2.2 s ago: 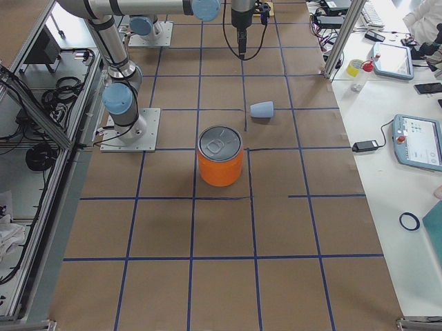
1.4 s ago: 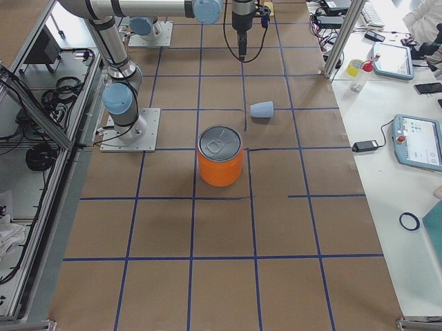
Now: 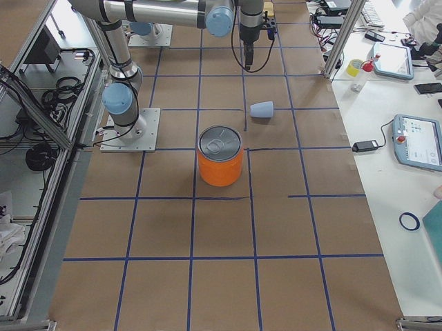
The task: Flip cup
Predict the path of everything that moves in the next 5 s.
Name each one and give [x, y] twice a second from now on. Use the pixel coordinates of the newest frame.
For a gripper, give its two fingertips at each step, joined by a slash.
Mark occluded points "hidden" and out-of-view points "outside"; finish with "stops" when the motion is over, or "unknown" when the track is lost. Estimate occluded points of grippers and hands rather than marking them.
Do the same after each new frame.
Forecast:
robot's right gripper: [246, 55]/[247, 70] [254, 63]/[255, 77] [258, 69]/[260, 83] [262, 81]/[263, 95] [265, 91]/[265, 105] [269, 99]/[268, 112] [269, 102]/[268, 116] [267, 105]/[268, 118] [266, 108]/[268, 118] [266, 113]/[267, 117] [268, 108]/[269, 111]

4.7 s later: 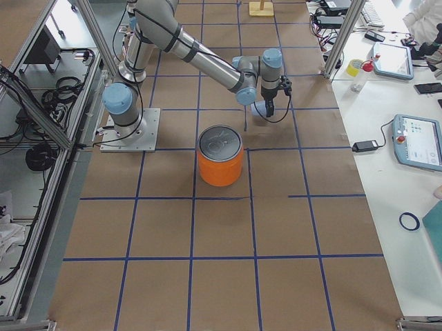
light blue cup: [262, 108] [262, 102] [256, 89] [249, 74] [247, 68] [246, 64] [245, 63] stops
robot's right gripper: [267, 111]/[268, 114] [267, 104]/[268, 107] [263, 87]/[265, 90] [252, 74]/[255, 76] [249, 70]/[252, 71] [247, 66]/[251, 65] [242, 63]/[246, 62] [241, 65]/[245, 64] [241, 66]/[245, 65] [238, 65]/[246, 64] [235, 64]/[250, 62]

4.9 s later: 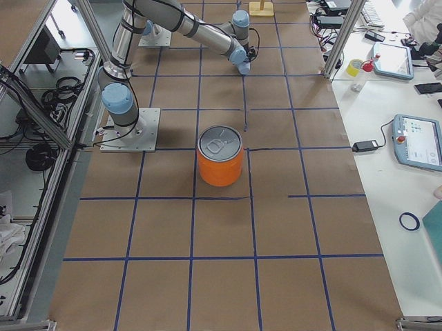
light blue cup: [242, 63] [242, 63] [242, 63] [242, 63] [242, 63] [242, 63] [242, 63] [246, 59] [257, 47] [266, 35] [267, 22]
robot's left gripper: outside outside [241, 1]/[243, 6] [243, 29]/[246, 33] [243, 45]/[247, 46] [241, 53]/[244, 54] [241, 58]/[245, 57] [245, 58]/[246, 57] [253, 51]/[253, 51] [268, 32]/[268, 32] [267, 23]/[267, 23]
robot's right gripper: [234, 64]/[249, 62] [234, 59]/[249, 59] [235, 51]/[252, 54] [226, 39]/[243, 47] [216, 32]/[230, 43] [226, 35]/[235, 47] [232, 38]/[235, 51] [233, 39]/[236, 52] [240, 40]/[243, 53] stops

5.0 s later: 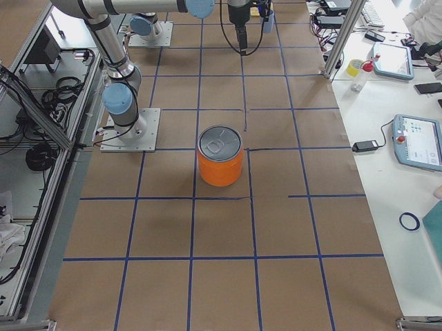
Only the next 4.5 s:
robot's left gripper: [267, 23]/[267, 23] [267, 23]/[267, 23] [265, 26]/[265, 26] [264, 27]/[264, 27] [264, 25]/[264, 28] [264, 7]/[263, 17] outside/[254, 1] outside outside outside

